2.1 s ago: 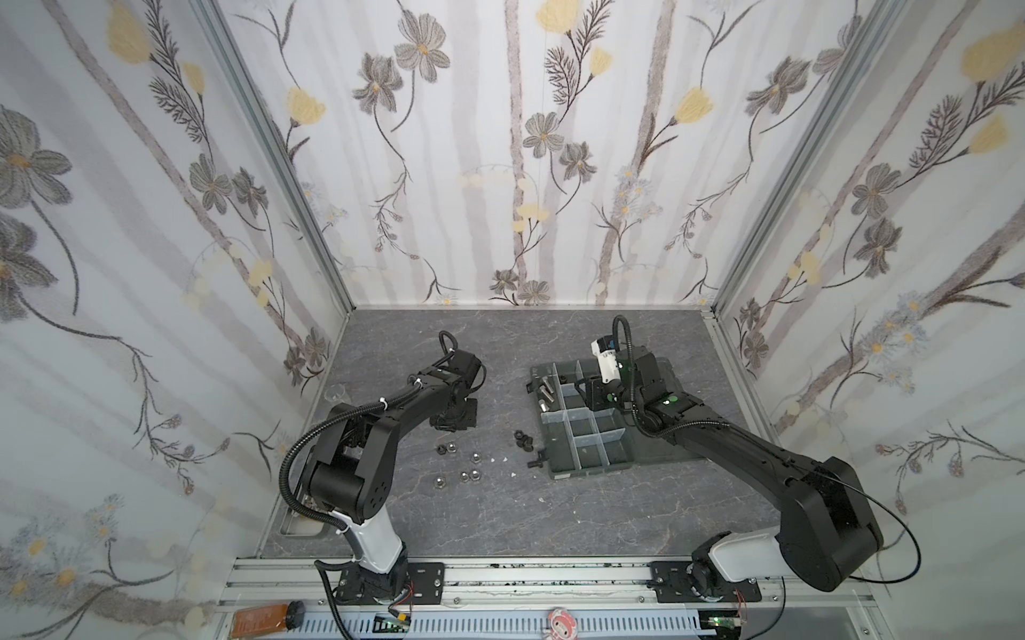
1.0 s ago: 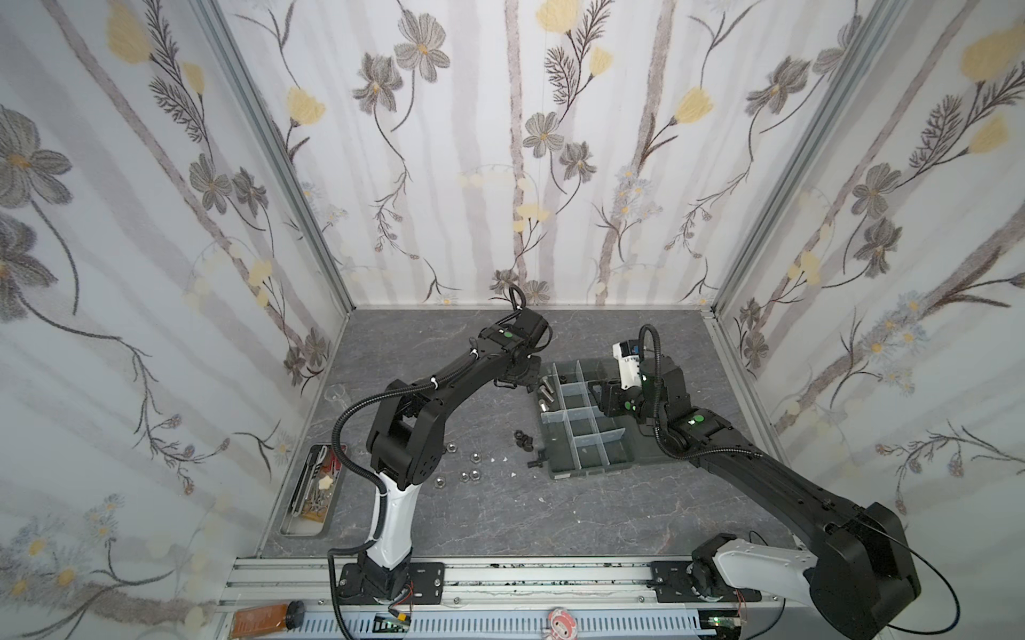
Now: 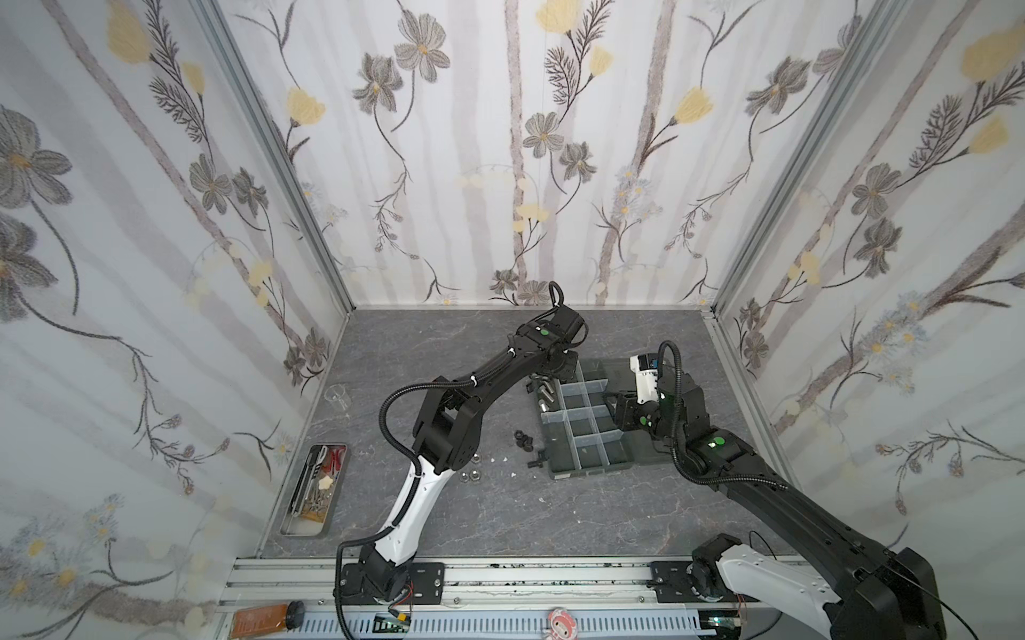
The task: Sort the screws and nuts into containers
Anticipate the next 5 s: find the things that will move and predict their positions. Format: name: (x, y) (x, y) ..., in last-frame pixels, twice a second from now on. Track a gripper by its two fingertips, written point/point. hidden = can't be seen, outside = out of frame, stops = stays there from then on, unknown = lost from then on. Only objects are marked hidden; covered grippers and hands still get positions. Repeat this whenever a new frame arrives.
left gripper: (561, 378)/(567, 378) (562, 378)/(570, 378) (563, 378)/(572, 378) (554, 366)/(564, 371) (523, 361)/(530, 374) (476, 368)/(481, 385) (443, 372)/(448, 389) (435, 367)/(440, 384) stops
right gripper: (604, 395)/(613, 418) (604, 395)/(614, 418) (605, 394)/(615, 418) (598, 388)/(608, 411) (573, 386)/(582, 406) (535, 398)/(544, 413) (514, 420)/(523, 429) (513, 432)/(522, 439) stops

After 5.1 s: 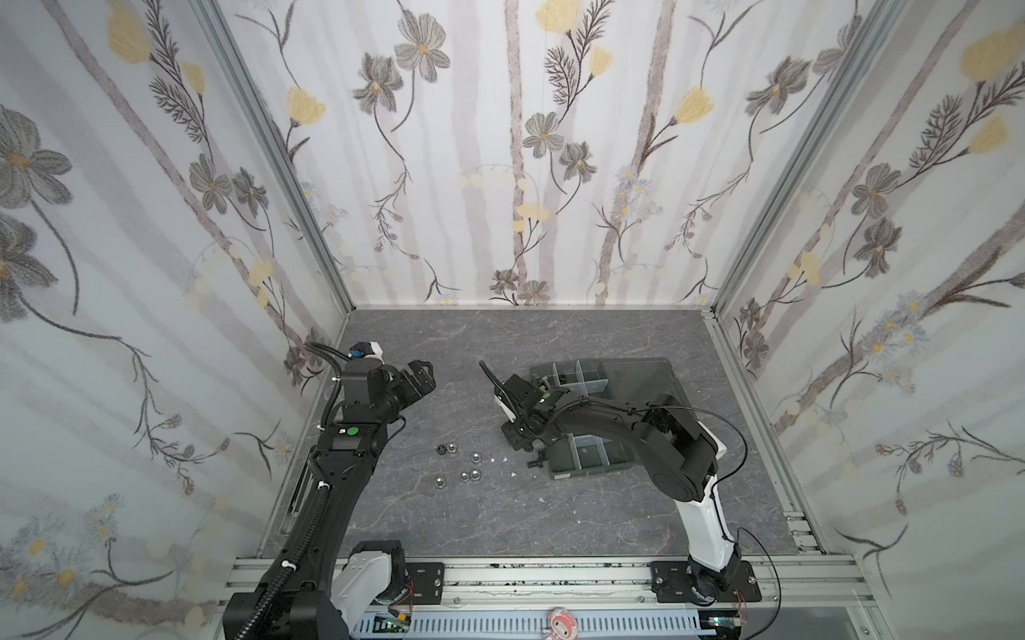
left gripper: (429, 368)/(434, 386) (429, 368)/(434, 386) (429, 368)/(434, 386) (430, 368)/(434, 386) (431, 368)/(436, 386) (434, 368)/(439, 386) (436, 370)/(439, 387) (436, 371)/(440, 387) (439, 376)/(443, 392) (440, 396)/(445, 411) (436, 426)/(444, 435)
right gripper: (516, 435)/(522, 440) (516, 435)/(522, 440) (517, 433)/(523, 437) (520, 427)/(526, 430) (537, 401)/(543, 404) (566, 377)/(573, 378) (571, 371)/(578, 373) (566, 374)/(575, 377) (562, 376)/(572, 381) (565, 391)/(573, 402) (557, 395)/(567, 413)

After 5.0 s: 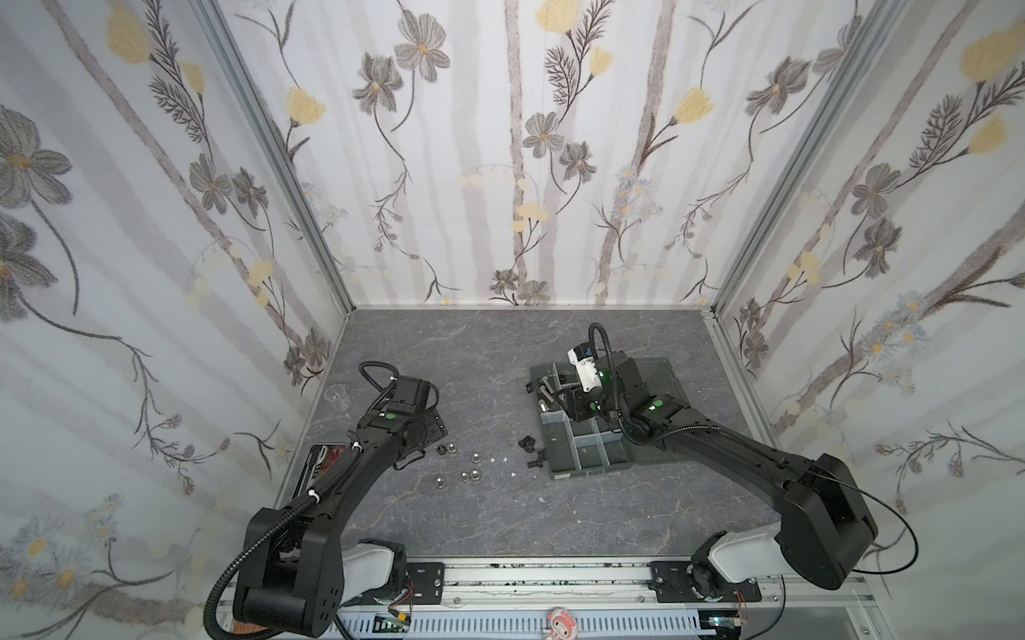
left gripper: (436, 426)/(444, 435) (429, 443)/(440, 446) (431, 448)/(444, 448) (433, 449)/(445, 449) (434, 450)/(447, 449) stops

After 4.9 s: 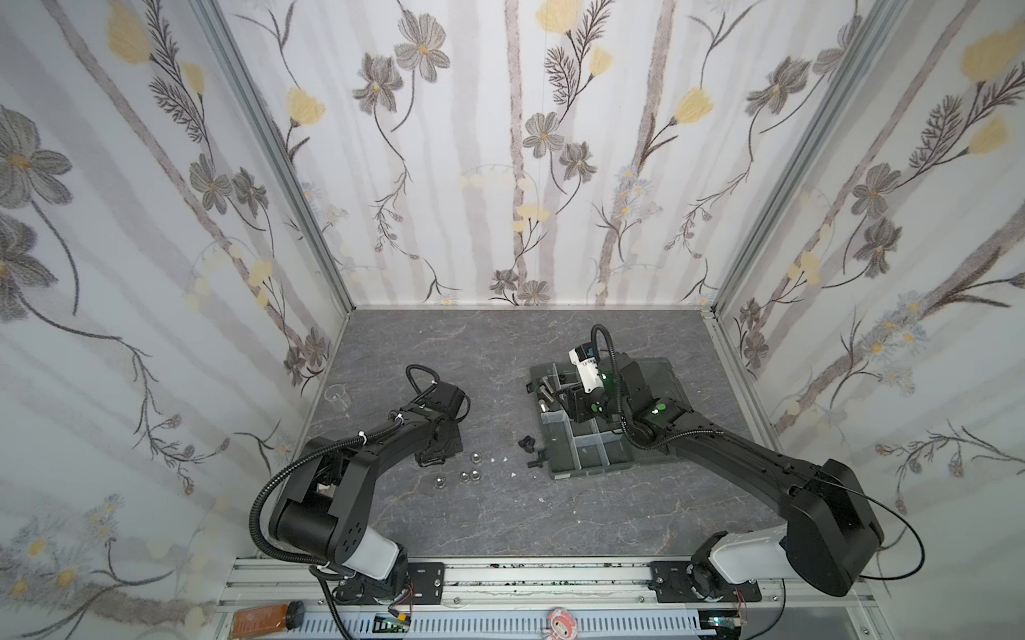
left gripper: (440, 451)/(447, 450) (445, 440)/(452, 438) (455, 416)/(461, 414) (480, 398)/(487, 396) (506, 385)/(512, 383) (536, 375)/(542, 375) (553, 376)/(560, 376) (563, 377)/(569, 377) (563, 368)/(572, 369) (542, 347)/(547, 360) (495, 357)/(498, 373)
right gripper: (557, 395)/(567, 413) (557, 395)/(567, 413) (562, 392)/(572, 411) (570, 392)/(579, 413) (576, 395)/(586, 417) (582, 404)/(594, 428) (585, 409)/(598, 435) (586, 411)/(600, 438) (582, 407)/(598, 434) (571, 404)/(587, 429) (541, 415)/(556, 430)

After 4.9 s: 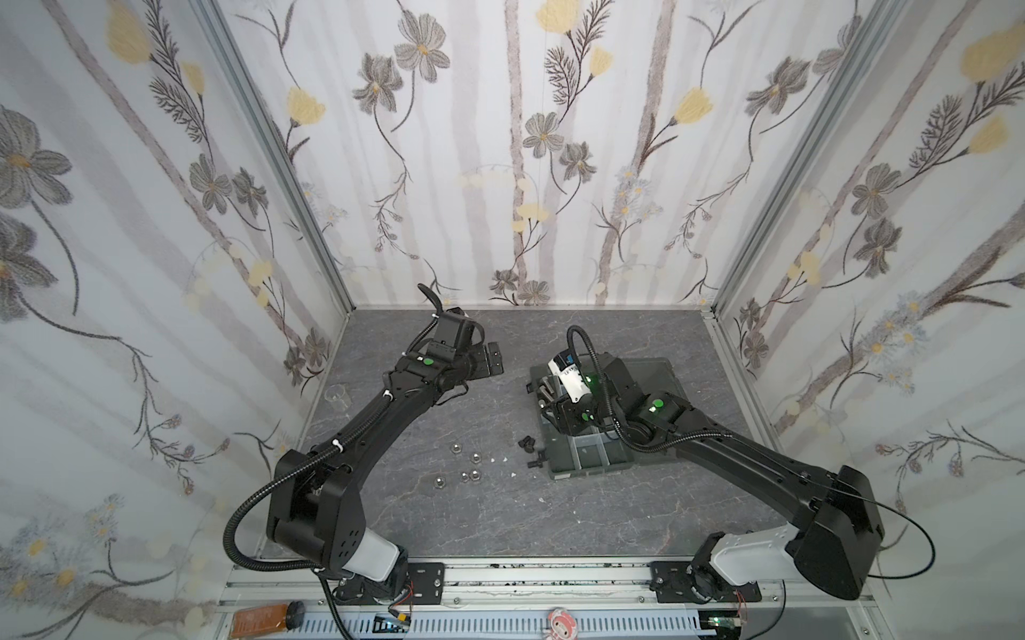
left gripper: (498, 355)/(501, 371) (476, 368)/(479, 385) (462, 376)/(466, 394) (461, 376)/(464, 394) (461, 376)/(464, 394) (461, 376)/(464, 394) (462, 376)/(465, 394) (464, 376)/(467, 394) (470, 375)/(473, 393) (483, 372)/(486, 390) (489, 372)/(493, 390)
right gripper: (544, 413)/(559, 429) (521, 428)/(534, 440) (509, 439)/(520, 448) (512, 445)/(522, 451) (517, 446)/(525, 453) (519, 446)/(525, 451) (517, 443)/(523, 448) (520, 432)/(527, 437) (544, 411)/(550, 414) (571, 395)/(577, 398) (582, 390)/(589, 393)

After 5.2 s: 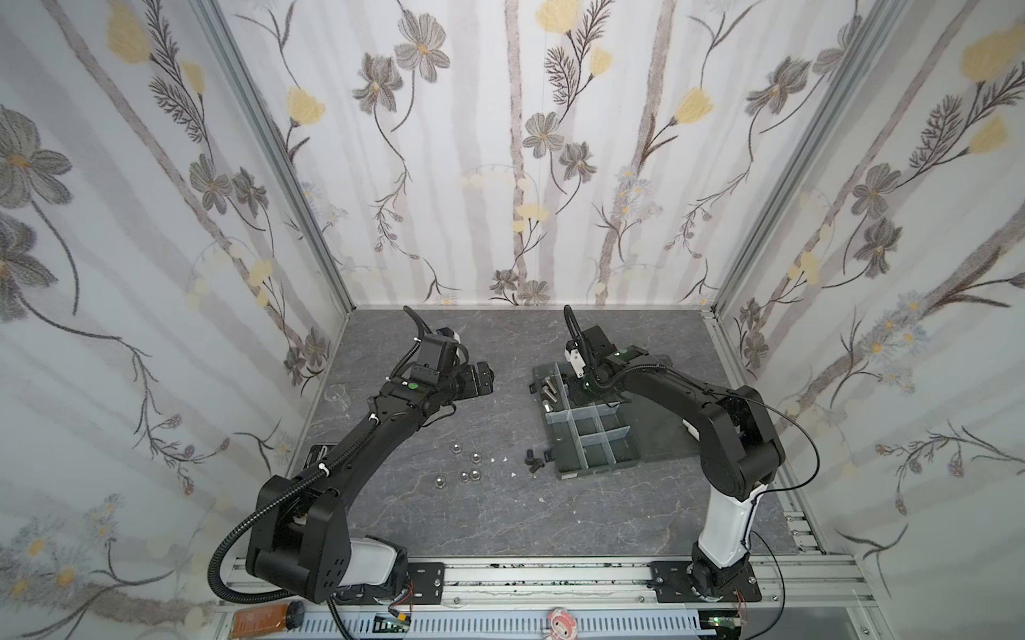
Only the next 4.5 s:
left gripper: (490, 373)/(493, 390) (489, 373)/(492, 390) (485, 378)/(487, 395) (482, 386)/(484, 403) (471, 392)/(474, 410) (462, 400)/(466, 418) stops
right gripper: (583, 390)/(589, 394) (580, 389)/(589, 394) (569, 397)/(578, 403) (548, 421)/(557, 429) (531, 447)/(540, 455) (524, 461)/(534, 469) stops

